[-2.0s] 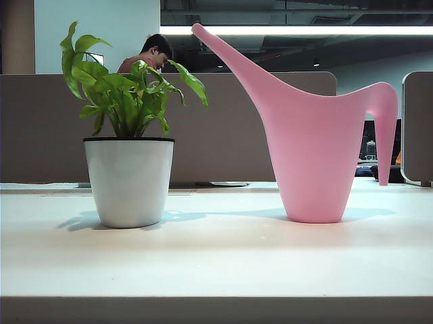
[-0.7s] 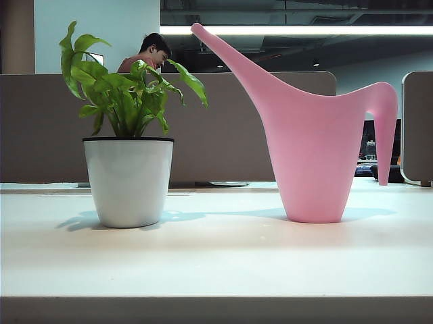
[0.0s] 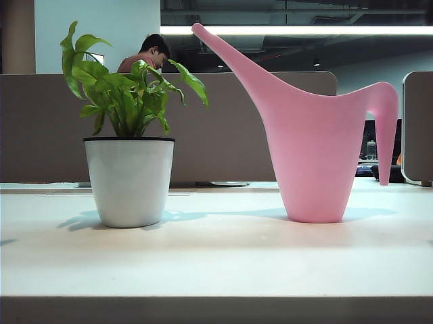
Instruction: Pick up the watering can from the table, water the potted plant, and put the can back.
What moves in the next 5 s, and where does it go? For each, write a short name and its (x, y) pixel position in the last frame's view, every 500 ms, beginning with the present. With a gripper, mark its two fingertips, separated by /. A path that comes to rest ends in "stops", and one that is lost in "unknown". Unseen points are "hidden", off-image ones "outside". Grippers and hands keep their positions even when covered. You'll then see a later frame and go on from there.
pink watering can: (310, 132) (310, 132) (310, 132) (310, 132) (316, 132) (319, 131) (319, 131) (319, 131) (319, 123) (320, 85) (313, 81)
robot's right gripper: outside outside (408, 117)/outside (384, 142)/(431, 141) (390, 141)/(425, 143) (381, 140)/(412, 144) (380, 141)/(409, 144) (386, 136)/(399, 138) (388, 126)/(401, 127) (391, 71)/(404, 70) (378, 63)/(391, 59)

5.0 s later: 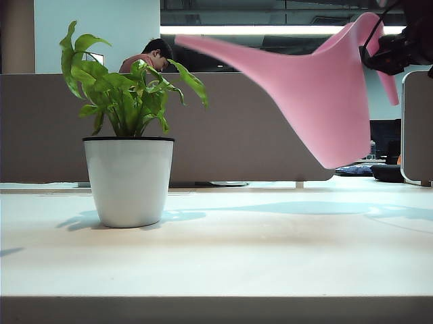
pink watering can: (313, 82) (308, 70) (294, 76) (297, 72) (300, 56) (296, 47) (296, 45) (295, 42) (294, 40) (302, 34) (313, 67)
robot's right gripper: (378, 63)/(391, 58) (367, 24)/(379, 14) (336, 19)/(345, 7) (338, 4)/outside outside outside outside outside outside outside (384, 70)/(399, 69)

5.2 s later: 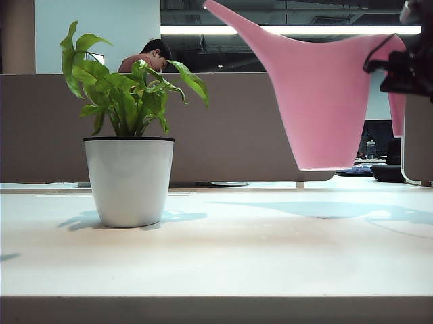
pink watering can: (317, 84) (316, 118) (313, 134) stops
robot's right gripper: (392, 88)/(407, 90) (384, 116)/(398, 118) (381, 132)/(394, 132) (380, 135)/(397, 136) (380, 129)/(410, 130) (413, 81)/(429, 82) outside outside outside outside outside

